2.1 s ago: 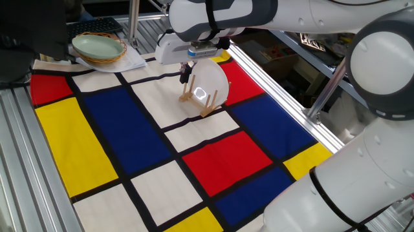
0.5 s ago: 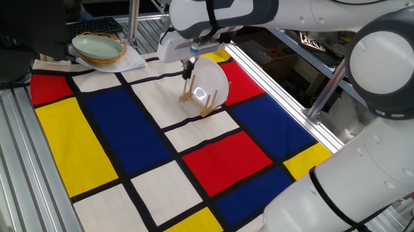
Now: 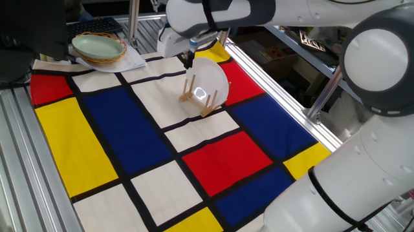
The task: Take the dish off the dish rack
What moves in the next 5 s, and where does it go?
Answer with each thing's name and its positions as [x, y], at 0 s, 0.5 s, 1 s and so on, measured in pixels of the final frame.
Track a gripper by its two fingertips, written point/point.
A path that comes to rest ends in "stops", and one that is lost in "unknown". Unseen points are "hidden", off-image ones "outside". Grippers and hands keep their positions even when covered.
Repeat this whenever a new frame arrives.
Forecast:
gripper: [188, 69]/[188, 69] [189, 56]/[189, 56] [194, 50]/[194, 50] [196, 52]/[196, 52] [195, 52]/[195, 52] [197, 52]/[197, 52] [197, 52]/[197, 52] [198, 51]/[198, 51] [201, 54]/[201, 54] [209, 56]/[209, 56] [212, 57]/[212, 57]

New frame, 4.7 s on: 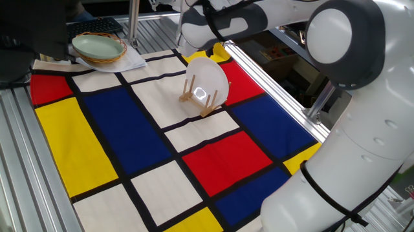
gripper: [210, 56]/[210, 56] [212, 58]/[212, 58] [212, 59]/[212, 59] [212, 59]/[212, 59] [212, 59]/[212, 59] [220, 52]/[204, 67] [220, 56]/[204, 70] stops

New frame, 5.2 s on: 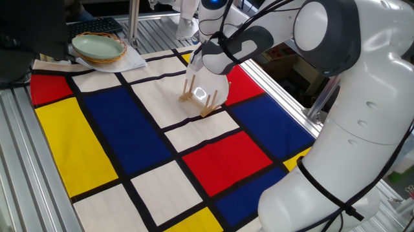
white dish: [207, 82] [207, 82] [207, 82] [208, 81] [211, 71] [215, 63] [208, 58] [200, 59] [184, 67] [173, 76] [164, 86]
gripper: [219, 57]/[205, 72] [219, 57]/[205, 72] [219, 57]/[205, 72] [214, 61]/[214, 61] [221, 46]/[221, 47] [224, 39]/[223, 39] [219, 34]/[219, 34] [212, 36]/[212, 36] [198, 48]/[198, 48] [192, 56]/[191, 56] [183, 69]/[182, 69]

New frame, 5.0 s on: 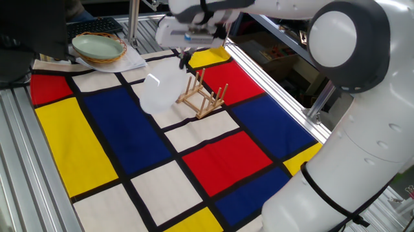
white dish: [164, 86] [158, 91] [148, 96] [144, 98] [145, 101] [149, 104] [153, 107] [145, 111] [140, 114] [137, 116] [134, 117]
gripper: [183, 69]/[182, 69] [178, 76]/[178, 76] [170, 84]/[170, 83] [167, 88]/[167, 87] [167, 89]/[167, 89] [170, 89]/[170, 89] [171, 91]/[171, 91] [168, 95]/[167, 95] [162, 100]/[162, 100] [156, 108]/[156, 108] [157, 109]/[156, 109]

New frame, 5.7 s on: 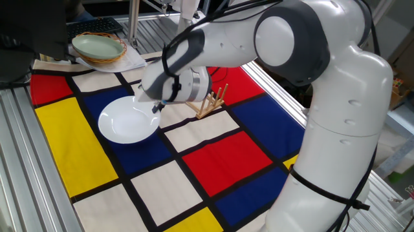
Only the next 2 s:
gripper: [155, 112]/[155, 112] [155, 112]/[155, 112] [155, 112]/[155, 112] [168, 110]/[147, 113] [170, 107]/[149, 110]

